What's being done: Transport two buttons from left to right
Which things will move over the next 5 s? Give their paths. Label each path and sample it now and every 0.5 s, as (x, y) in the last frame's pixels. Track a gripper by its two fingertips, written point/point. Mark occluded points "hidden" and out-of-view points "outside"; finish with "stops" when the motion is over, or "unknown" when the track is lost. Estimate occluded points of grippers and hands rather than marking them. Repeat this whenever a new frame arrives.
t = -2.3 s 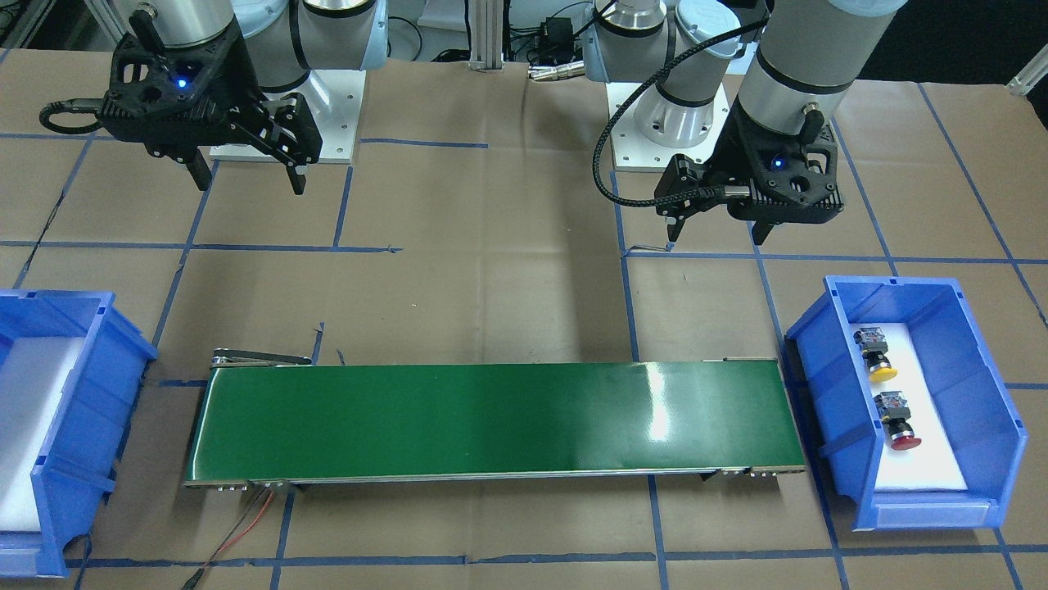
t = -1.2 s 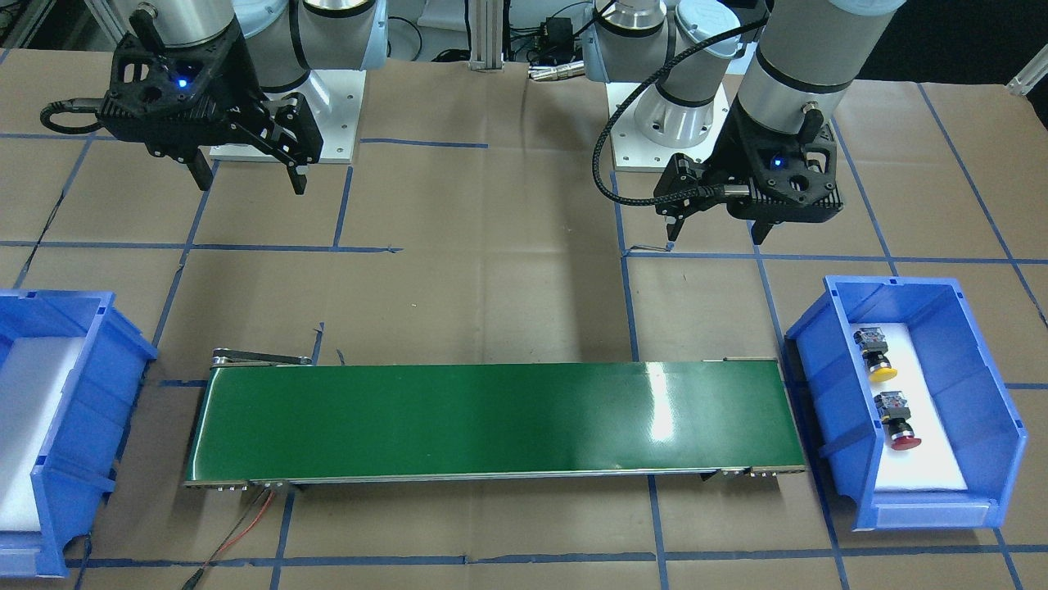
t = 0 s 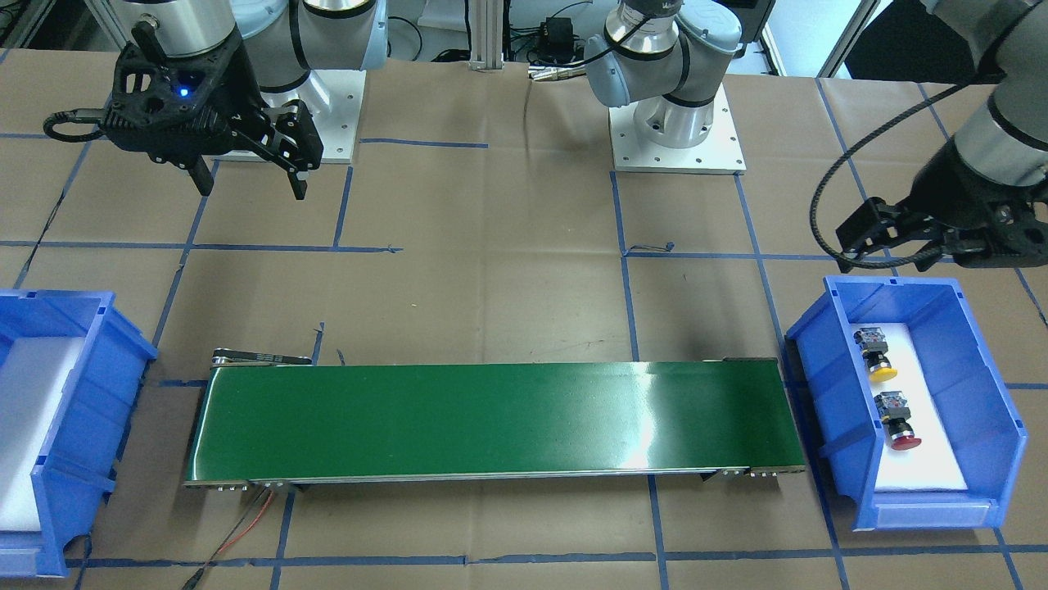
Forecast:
yellow push button: (876, 354) (876, 354) (876, 354) (876, 354) (876, 354) (876, 354) (876, 354) (880, 353) (899, 345) (936, 316) (909, 319)
robot's left gripper: (911, 267)/(841, 268) (985, 286)/(920, 285) (968, 309)/(906, 307) (928, 322)/(871, 321) (910, 330)/(856, 328) (897, 339)/(845, 336) (888, 348)/(841, 347) (874, 351)/(852, 351) (894, 344)/(870, 344) (935, 307)/(909, 307) (923, 320)/(894, 319)

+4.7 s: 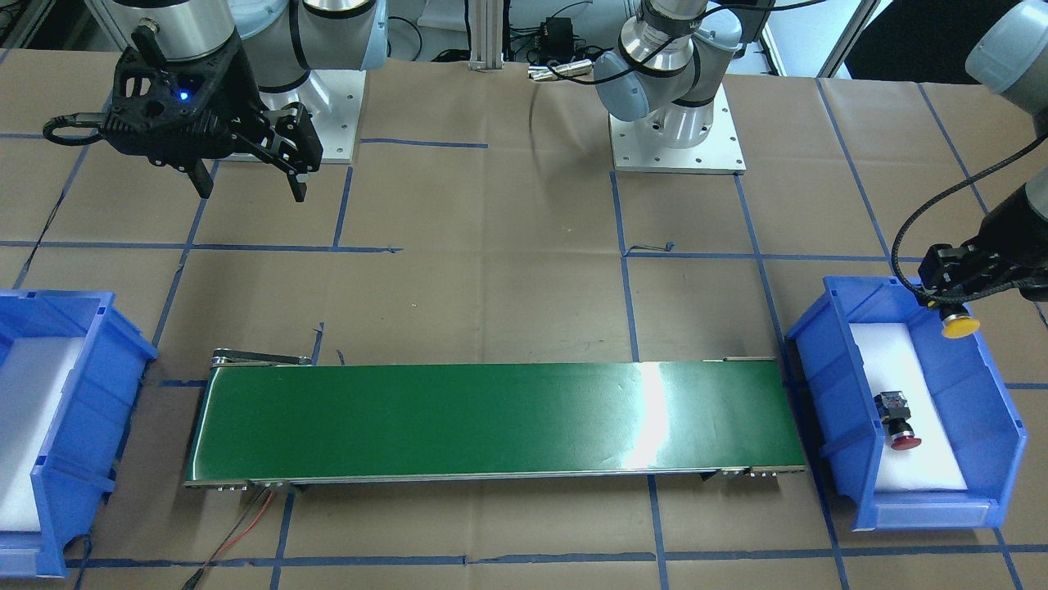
yellow push button: (950, 305) (884, 328) (818, 351) (768, 375) (745, 400) (729, 410) (719, 412) (709, 413) (696, 413) (679, 413) (663, 413)
robot's left gripper: (944, 305)/(916, 304) (891, 328)/(860, 327) (813, 335)/(783, 335) (767, 370)/(739, 370) (746, 390)/(719, 390) (741, 400)/(714, 401) (749, 400)/(709, 402) (782, 382)/(715, 384) (796, 316)/(724, 317) (849, 307)/(775, 306) (936, 314)/(864, 311)

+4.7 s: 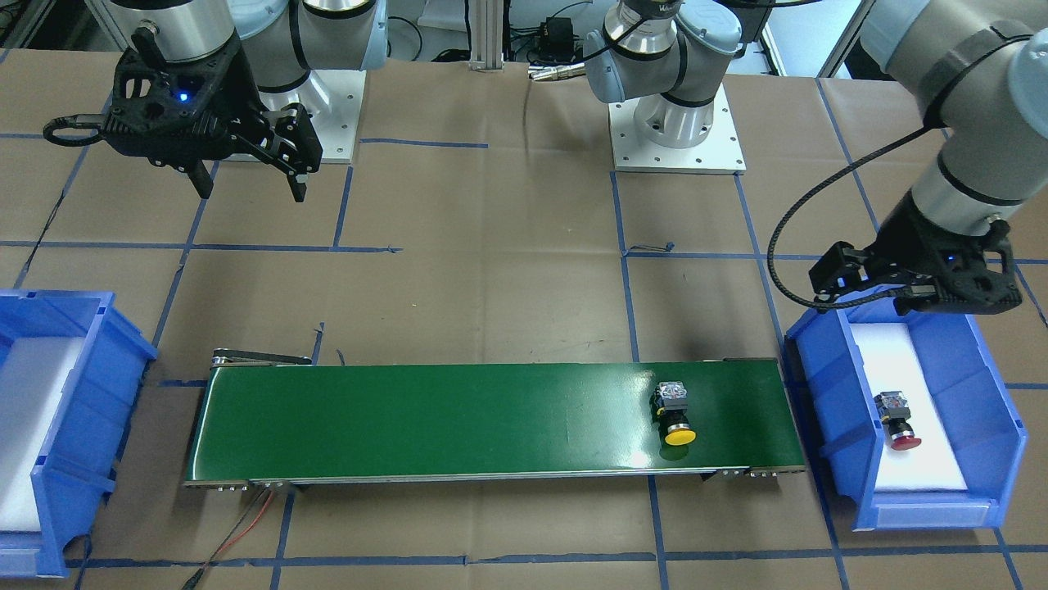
yellow push button: (673, 413) (657, 414) (641, 414) (625, 415) (609, 416) (593, 416) (576, 416) (559, 416) (542, 416) (524, 416) (507, 417)
red push button: (897, 420) (897, 420) (897, 420) (897, 420) (897, 420) (900, 420) (909, 420) (918, 421) (915, 392) (912, 361) (844, 357)
robot's left gripper: (888, 310)/(815, 308) (956, 323)/(884, 319) (965, 368)/(896, 363) (949, 395)/(885, 391) (939, 406)/(879, 402) (923, 413)/(867, 410) (907, 419)/(877, 418) (917, 422)/(892, 421) (964, 368)/(937, 366) (954, 340)/(924, 338) (839, 352)/(807, 347)

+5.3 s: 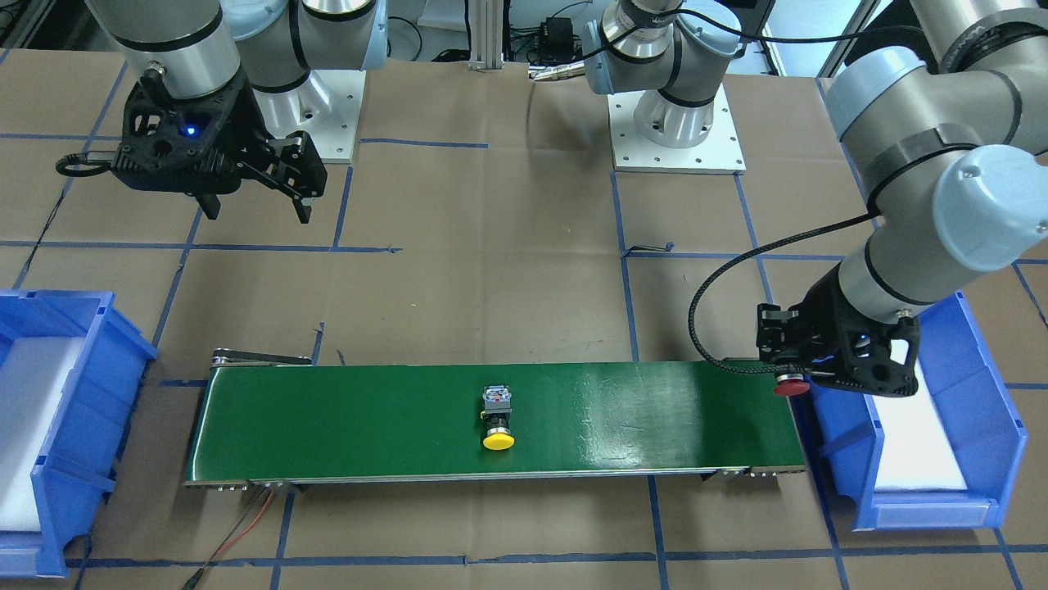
yellow push button: (498, 418) (481, 418) (464, 418) (448, 418) (431, 419) (415, 420) (400, 420) (384, 420) (367, 420) (350, 421) (338, 422)
red push button: (784, 364) (759, 396) (752, 405) (746, 409) (735, 413) (720, 413) (705, 413) (690, 413) (675, 414) (660, 415) (644, 415)
robot's left gripper: (795, 359)/(765, 355) (764, 394)/(737, 389) (756, 404)/(729, 399) (760, 408)/(731, 403) (800, 407)/(733, 396) (818, 356)/(745, 347) (778, 265)/(703, 260) (759, 242)/(685, 238) (749, 237)/(675, 232) stops
robot's right gripper: (303, 217)/(220, 212) (304, 244)/(223, 239) (299, 263)/(215, 256) (296, 267)/(212, 260) (296, 269)/(212, 261) (294, 270)/(210, 261) (295, 271)/(212, 263) (301, 314)/(219, 306) (321, 359)/(244, 353) (340, 409)/(269, 404) (355, 419)/(286, 415)

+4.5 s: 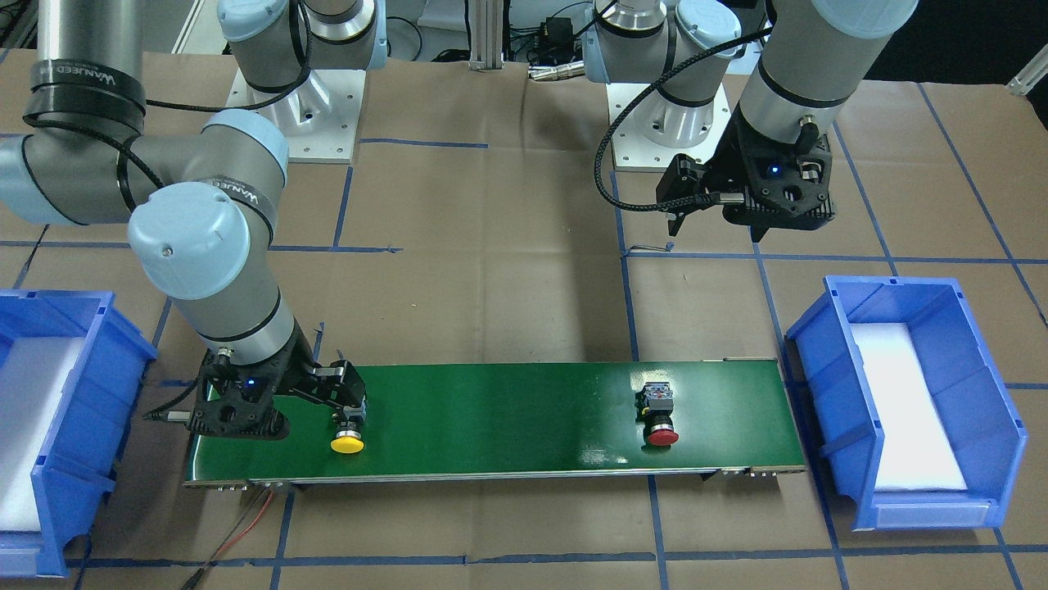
yellow push button: (349, 421) (337, 422) (325, 423) (278, 410) (224, 395) hidden hidden hidden hidden (48, 382) (52, 383)
red push button: (658, 415) (643, 415) (628, 415) (612, 415) (596, 416) (581, 416) (564, 417) (548, 417) (531, 418) (514, 418) (497, 418)
robot's right gripper: (342, 411)/(271, 406) (356, 419)/(287, 415) (358, 416)/(296, 412) (327, 407)/(296, 405) (215, 377)/(179, 375) outside outside (28, 372)/outside (55, 372)/(26, 375) (67, 374)/(39, 377) (71, 373)/(13, 378)

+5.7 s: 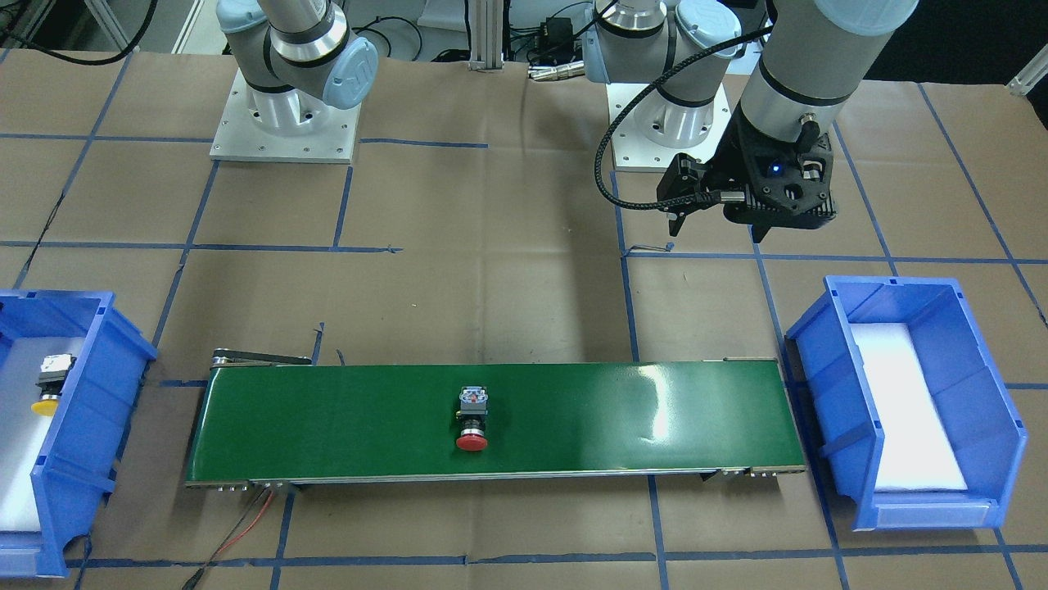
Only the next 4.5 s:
red push button: (472, 420) (456, 420) (439, 420) (421, 420) (403, 420) (385, 421) (368, 421) (350, 422) (333, 424) (321, 424)
robot's right gripper: outside (17, 309)/outside (202, 288)/(111, 285) (279, 275)/(195, 271) (296, 284)/(217, 281) (308, 337)/(233, 334) (327, 373)/(255, 371) (346, 401)/(276, 399) (354, 407)/(287, 404) (354, 411)/(292, 407)

